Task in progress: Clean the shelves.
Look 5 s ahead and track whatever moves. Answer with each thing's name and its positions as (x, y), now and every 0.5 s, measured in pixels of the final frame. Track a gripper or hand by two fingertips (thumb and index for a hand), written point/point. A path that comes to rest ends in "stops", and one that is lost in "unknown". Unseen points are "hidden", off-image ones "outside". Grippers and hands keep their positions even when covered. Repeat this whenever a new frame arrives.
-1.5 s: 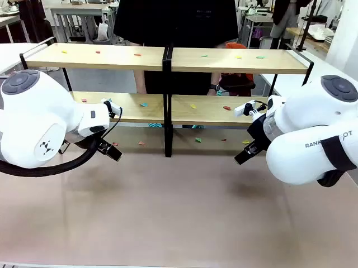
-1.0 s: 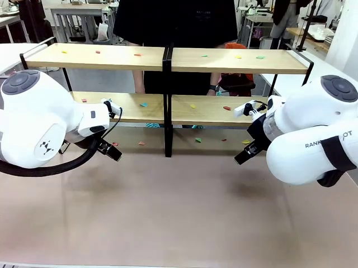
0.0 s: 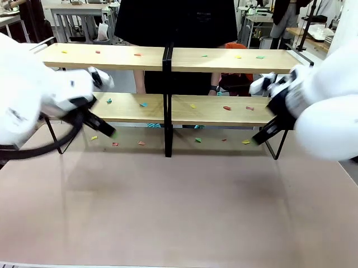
turquoise microfiber duster: (206, 113) (211, 106) (215, 98) (197, 45) (204, 12) (222, 6) (238, 10) (241, 10) (244, 10) (246, 11) (247, 12)
left gripper: (113, 137)/(116, 133) (61, 100)/(63, 96) (8, 64)/(10, 59) outside outside (1, 51)/(3, 45) (6, 53)/(7, 47) (9, 54)/(11, 49) (12, 55)/(13, 50) stops
right gripper: (256, 144)/(252, 140) (296, 98)/(293, 93) (337, 52)/(334, 47) (335, 47)/(332, 41) (336, 41)/(334, 36) (345, 25)/(343, 19) (346, 25)/(345, 19) (345, 28)/(343, 22) (343, 30)/(342, 24) (346, 34)/(344, 28) (356, 51)/(355, 44)
hand on the right: (205, 103)/(208, 109) (207, 102)/(209, 109) (209, 101)/(211, 108) (203, 51)/(200, 61) (207, 5)/(200, 14) (218, 3)/(217, 4) (223, 16)/(231, 11) (223, 16)/(232, 11) stops

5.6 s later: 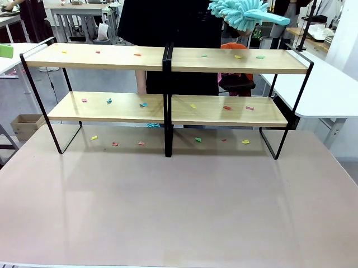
turquoise microfiber duster: (246, 13) (244, 15) (244, 14) (244, 14) (243, 13) (239, 10) (236, 8) (235, 9) (234, 9) stops
right gripper: outside outside outside outside outside outside (276, 36)/(274, 0) (262, 31)/(260, 0) (248, 26)/(246, 0) (241, 20)/(239, 1) (239, 15)/(237, 2)
hand on the right: (225, 18)/(234, 13) (225, 18)/(234, 13) (225, 18)/(234, 13) (225, 18)/(234, 13) (225, 18)/(233, 13) (223, 17)/(232, 12) (223, 16)/(230, 11) (223, 16)/(230, 12) (223, 16)/(230, 12) (222, 16)/(223, 16) (220, 17)/(212, 22)

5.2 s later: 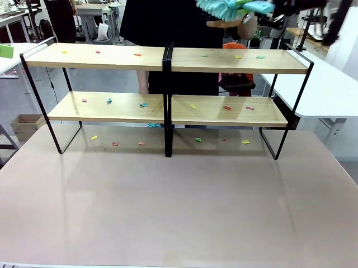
turquoise microfiber duster: (232, 6) (251, 25) (271, 44) (290, 64) (309, 83) (319, 128) (317, 128) (315, 125) (312, 118) (308, 110) (260, 65)
turquoise microfiber duster: (154, 116) (160, 112) (167, 107) (173, 103) (179, 99) (185, 89) (165, 40) (141, 13) (110, 21) (79, 29) (65, 31)
right gripper: (238, 13)/(237, 3) outside outside outside outside outside outside outside outside outside (346, 80)/(344, 71)
hand on the left: (149, 106)/(145, 112) (155, 104)/(151, 110) (160, 102)/(156, 108) (165, 100)/(161, 106) (170, 98)/(166, 104) (174, 66)/(171, 71) outside outside outside (93, 12)/(101, 24) (84, 15)/(92, 26)
hand on the right: (219, 17)/(207, 24) (211, 33)/(201, 40) (202, 50)/(194, 57) (194, 66)/(188, 73) (186, 83)/(182, 90) (187, 85)/(186, 92) (217, 96)/(218, 103) (233, 103)/(235, 109) (227, 103)/(229, 109) (221, 103)/(223, 109) outside

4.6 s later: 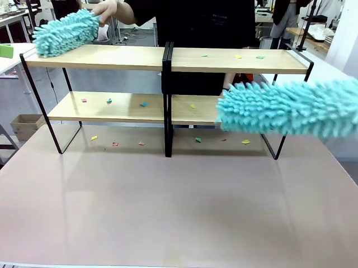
turquoise microfiber duster: (308, 109) (273, 74) (325, 112) (322, 103) (304, 65) (281, 44) (244, 36) (223, 44) (242, 54) (305, 44) (284, 13)
turquoise microfiber duster: (73, 30) (66, 31) (67, 25) (73, 20) (129, 89) hidden hidden hidden (149, 88) (152, 81) (100, 84)
red paper scrap: hidden hidden (40, 89) (30, 150) stops
light green paper scrap: (260, 57) hidden (260, 57) (260, 57) hidden hidden hidden hidden hidden hidden (309, 161)
right gripper: outside (346, 80)/(344, 71) outside outside outside outside (281, 60)/(275, 53) (239, 66)/(234, 61) (257, 73)/(252, 70) (314, 58)/(309, 54) (294, 27)/(288, 21)
hand on the left: (93, 12)/(101, 24) (85, 14)/(92, 25) (87, 11)/(93, 22) (96, 14)/(98, 24) (132, 72)/(130, 80) (144, 100)/(140, 106) (143, 104)/(139, 110) (146, 97)/(142, 102) (143, 60)/(139, 62) (152, 55)/(147, 58) (128, 58)/(121, 61)
hand on the right: (220, 103)/(222, 109) outside (215, 103)/(218, 110) (213, 103)/(215, 110) (209, 102)/(211, 109) (208, 104)/(210, 111) (209, 107)/(211, 113) (209, 105)/(211, 111) (212, 102)/(214, 109) (216, 102)/(218, 108) (215, 102)/(217, 108)

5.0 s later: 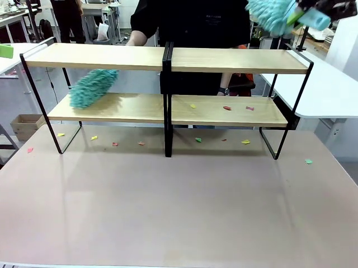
turquoise microfiber duster: (284, 13) (283, 20) (299, 27) (304, 33) (309, 39) (313, 45) (351, 38) (354, 60) (354, 58) (354, 57) (349, 51)
turquoise microfiber duster: (100, 84) (84, 74) hidden hidden hidden hidden (154, 117) (162, 87) (179, 110) (217, 120) (248, 123)
right gripper: (294, 27)/(288, 21) (346, 28)/(343, 22) outside outside outside outside outside outside outside outside outside
hand on the left: (128, 58)/(121, 61) (119, 57)/(115, 62) (133, 64)/(128, 70) (139, 77)/(135, 84) (146, 91)/(142, 97) (153, 104)/(149, 110) (153, 99)/(149, 106) (161, 73)/(157, 80) (184, 87)/(178, 88) (214, 94)/(208, 96) (236, 95)/(231, 99)
hand on the right: (215, 102)/(217, 108) (214, 102)/(217, 108) (216, 104)/(219, 111) (217, 108)/(220, 117) (218, 112)/(221, 122) (218, 116)/(222, 127) (218, 106)/(220, 112) (223, 102)/(225, 108) (228, 100)/(230, 107) (232, 99)/(234, 106) (235, 98)/(237, 105)

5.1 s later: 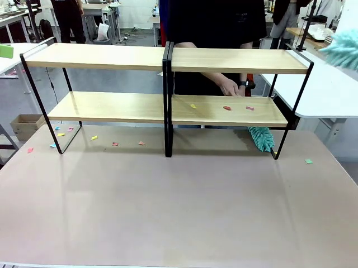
turquoise microfiber duster: (347, 49) (308, 159) (296, 158) (252, 126) (255, 112) (242, 108) (229, 112) (215, 109) (229, 112) (253, 107) (244, 101)
turquoise microfiber duster: (253, 123) (243, 111) (206, 106) hidden hidden hidden (149, 104) (151, 101) (142, 121) (112, 126) (93, 126)
yellow paper scrap: (193, 106) (193, 106) (193, 106) hidden hidden (193, 106) hidden hidden hidden hidden (281, 149)
red paper scrap: (227, 108) (227, 108) (227, 108) hidden hidden hidden hidden hidden hidden hidden (287, 142)
pink paper scrap: (250, 108) (250, 108) (250, 108) hidden hidden hidden (250, 108) hidden hidden hidden (286, 148)
right gripper: outside outside outside (303, 146)/(296, 140) (290, 133)/(284, 128) (271, 132)/(266, 127) (252, 135)/(247, 131) (233, 132)/(228, 128) (243, 134)/(238, 131) (265, 128)/(260, 125) (259, 121)/(254, 117)
hand on the left: (239, 95)/(234, 99) (229, 90)/(224, 95) (188, 94)/(182, 98) (160, 104)/(156, 110) (153, 105)/(149, 111) (151, 101)/(147, 107) (147, 83)/(143, 92) (148, 75)/(145, 83) (148, 91)/(143, 93) (132, 95)/(126, 93) (120, 96)/(114, 94)
hand on the right: (235, 98)/(237, 105) (236, 99)/(238, 106) (232, 101)/(234, 108) (223, 104)/(225, 111) outside (214, 113)/(217, 121) (216, 105)/(218, 111) (219, 103)/(221, 110) (220, 102)/(222, 109) outside outside

